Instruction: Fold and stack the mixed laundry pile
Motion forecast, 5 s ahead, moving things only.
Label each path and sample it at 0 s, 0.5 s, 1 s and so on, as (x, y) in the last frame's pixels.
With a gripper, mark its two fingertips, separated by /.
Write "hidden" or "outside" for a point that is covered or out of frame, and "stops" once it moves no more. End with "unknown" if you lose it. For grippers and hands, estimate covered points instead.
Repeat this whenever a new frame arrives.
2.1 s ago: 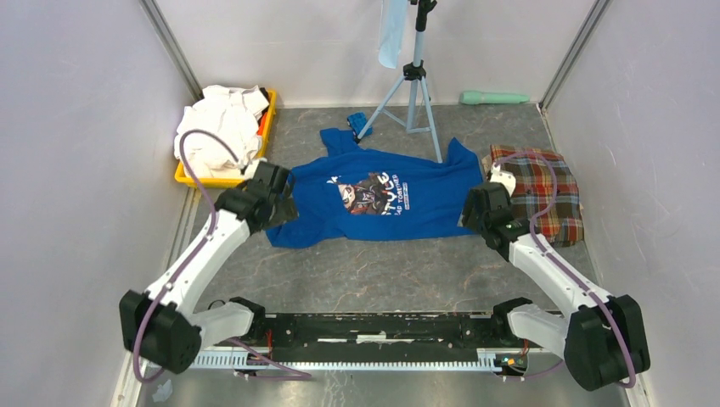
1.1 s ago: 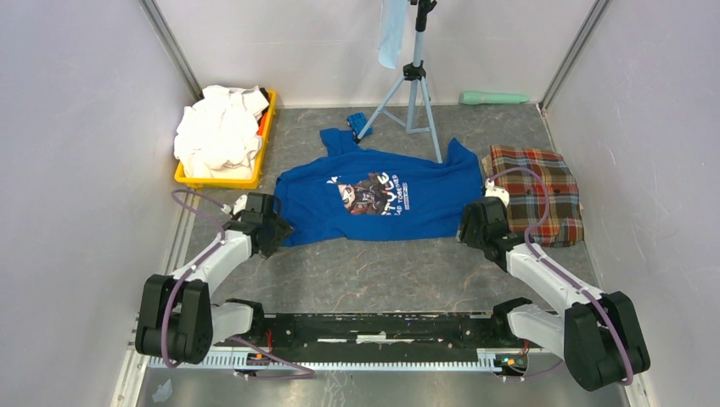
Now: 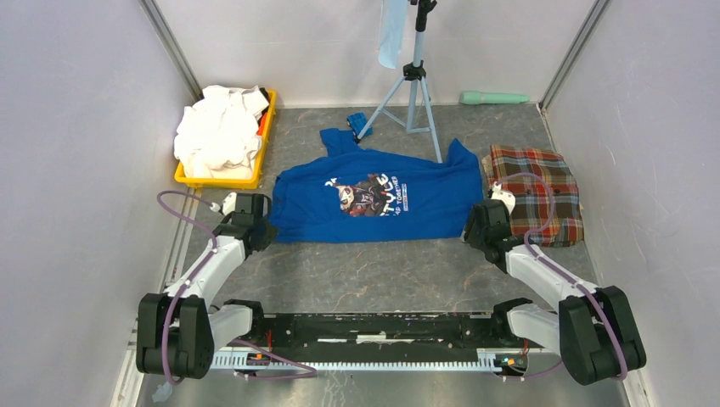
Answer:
blue printed T-shirt: (378, 197) (378, 197) (378, 197) (380, 200) (382, 208) (379, 221) (375, 231) stops
robot's left gripper: (271, 237)/(272, 236) (273, 239)/(273, 239) (273, 239)/(273, 239) (275, 238)/(276, 237) (274, 240)/(275, 239) (265, 263)/(265, 262) (246, 282)/(269, 259) (255, 228)/(279, 209) (301, 165)/(325, 164) (316, 143)/(332, 153) (313, 145)/(326, 156)
robot's right gripper: (467, 233)/(484, 238) (464, 227)/(480, 233) (470, 228)/(478, 231) (476, 233)/(476, 233) (482, 244)/(482, 244) (483, 257)/(483, 257) (476, 268)/(486, 273) (471, 242)/(484, 245) (461, 242)/(473, 244) (460, 250)/(473, 251) (459, 250)/(472, 251)

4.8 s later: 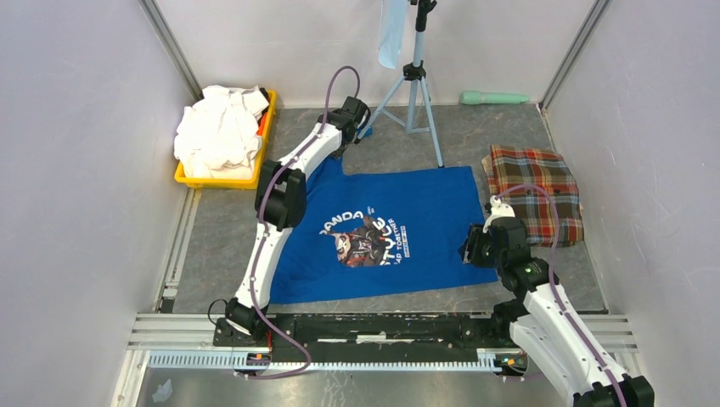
blue printed T-shirt: (375, 233) (375, 233) (375, 233) (375, 233) (375, 233) (377, 236) (380, 242) (381, 246) stops
robot's left gripper: (314, 144)/(326, 154) (317, 145)/(331, 157) (315, 146)/(328, 157) (315, 149)/(322, 155) (320, 155)/(320, 155) (298, 156)/(298, 156) (308, 228)/(308, 228) (310, 235)/(310, 235) (298, 229)/(298, 229) stops
robot's right gripper: (459, 249)/(471, 250) (459, 250)/(472, 251) (459, 250)/(472, 251) (459, 250)/(471, 250) (459, 250)/(471, 251) (456, 230)/(468, 232) (456, 194)/(467, 198) (450, 180)/(462, 184) (469, 186)/(478, 190) (474, 184)/(484, 188) (472, 178)/(481, 182)

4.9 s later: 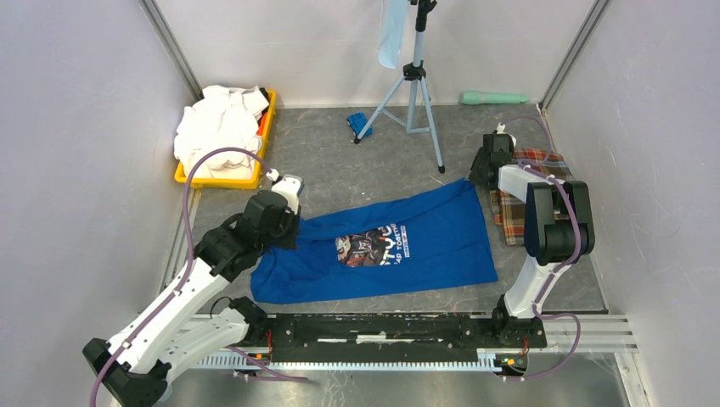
blue printed T-shirt: (380, 247) (380, 247) (380, 246) (380, 245) (375, 241) (370, 236) (370, 229) (370, 230) (372, 236) (373, 244) (374, 248)
robot's left gripper: (298, 230)/(298, 230) (299, 230)/(299, 230) (299, 230)/(299, 230) (299, 230)/(299, 230) (287, 212)/(287, 212) (272, 155)/(272, 155) (287, 128)/(287, 128) (290, 131)/(290, 131) (289, 155)/(289, 155) (278, 190)/(278, 190) (287, 209)/(287, 209)
robot's right gripper: (472, 178)/(481, 182) (473, 180)/(478, 182) (479, 182)/(480, 182) (480, 177)/(480, 177) (479, 169)/(479, 169) (472, 171)/(472, 171) (470, 160)/(470, 160) (471, 169)/(471, 169) (480, 185)/(480, 185) (487, 203)/(487, 203) (486, 216)/(486, 216)

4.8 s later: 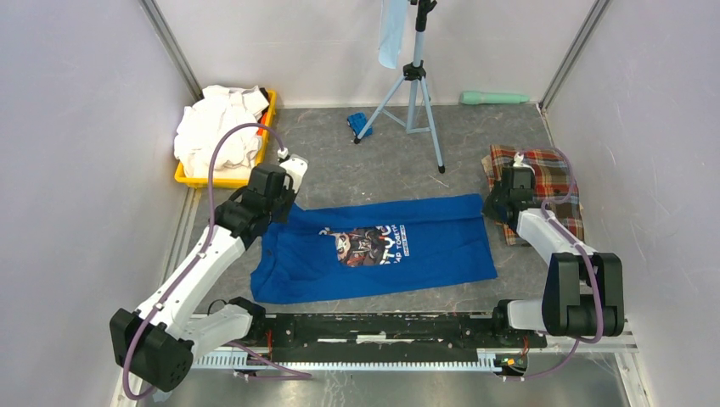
robot's left gripper: (283, 205)/(283, 205) (293, 219)/(293, 220) (283, 206)/(287, 207) (269, 205)/(280, 203) (287, 213)/(293, 211) (272, 210)/(272, 210) (263, 209)/(272, 206) (285, 222)/(288, 221) (283, 228)/(286, 227) stops
robot's right gripper: (487, 210)/(487, 210) (486, 220)/(486, 220) (476, 210)/(495, 216) (410, 199)/(428, 196) (414, 211)/(430, 209) (416, 212)/(432, 210) (382, 221)/(395, 213) (325, 205)/(337, 197) (313, 213)/(322, 205) (314, 217)/(314, 217) (324, 233)/(324, 233)

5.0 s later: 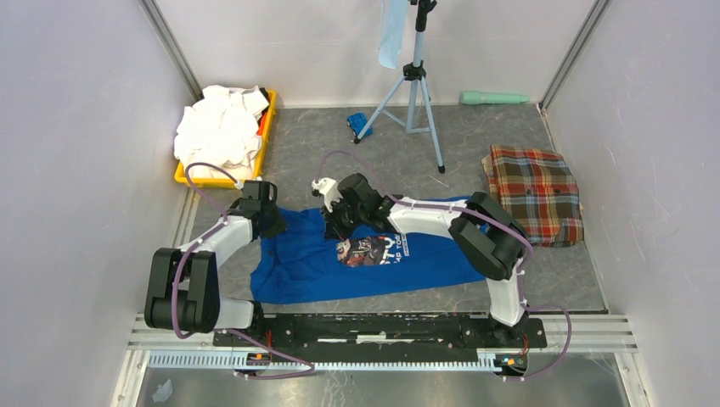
blue printed T-shirt: (374, 250) (374, 250) (374, 250) (374, 250) (374, 250) (374, 251) (374, 251) (374, 251) (376, 248) (379, 235) (364, 229)
robot's left gripper: (282, 229)/(283, 228) (282, 228)/(283, 228) (282, 228)/(283, 228) (282, 228)/(283, 228) (282, 229)/(283, 228) (282, 228)/(283, 228) (282, 229)/(282, 228) (284, 229)/(294, 226) (305, 260)/(311, 258) (326, 220)/(331, 219) (328, 175)/(331, 175)
robot's right gripper: (326, 236)/(326, 236) (338, 253)/(341, 248) (309, 229)/(311, 226) (311, 235)/(312, 234) (316, 249)/(317, 248) (321, 273)/(323, 271) (328, 278)/(330, 275) (379, 223)/(383, 220) (416, 213)/(420, 212) (414, 226)/(417, 225) (376, 249)/(379, 248)

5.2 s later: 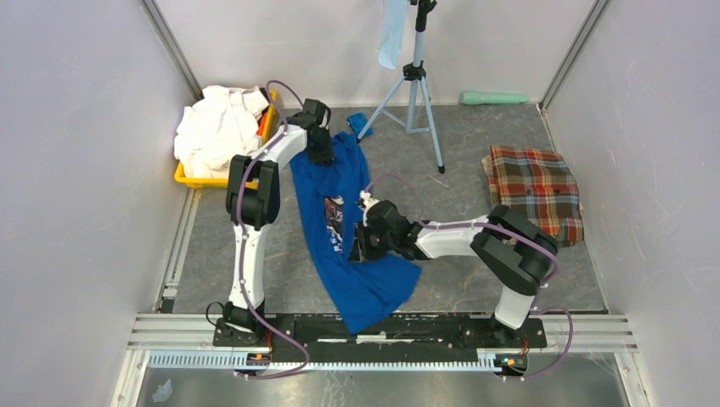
blue printed T-shirt: (349, 233) (340, 228) (334, 228) (334, 228) (333, 224) (333, 219) stops
robot's left gripper: (329, 165)/(332, 164) (314, 162)/(317, 161) (292, 168)/(308, 163) (276, 178)/(297, 172) (292, 166)/(305, 162) (295, 165)/(318, 160) (271, 185)/(300, 174) (286, 273)/(313, 266) (290, 302)/(306, 299) (298, 310)/(306, 308) (314, 306)/(314, 306)
robot's right gripper: (349, 259)/(353, 258) (371, 269)/(376, 268) (399, 265)/(406, 262) (396, 267)/(406, 261) (391, 265)/(393, 264) (392, 286)/(396, 284) (401, 279)/(410, 274) (400, 286)/(408, 282) (395, 290)/(402, 286) (390, 291)/(399, 287) (385, 298)/(394, 295)

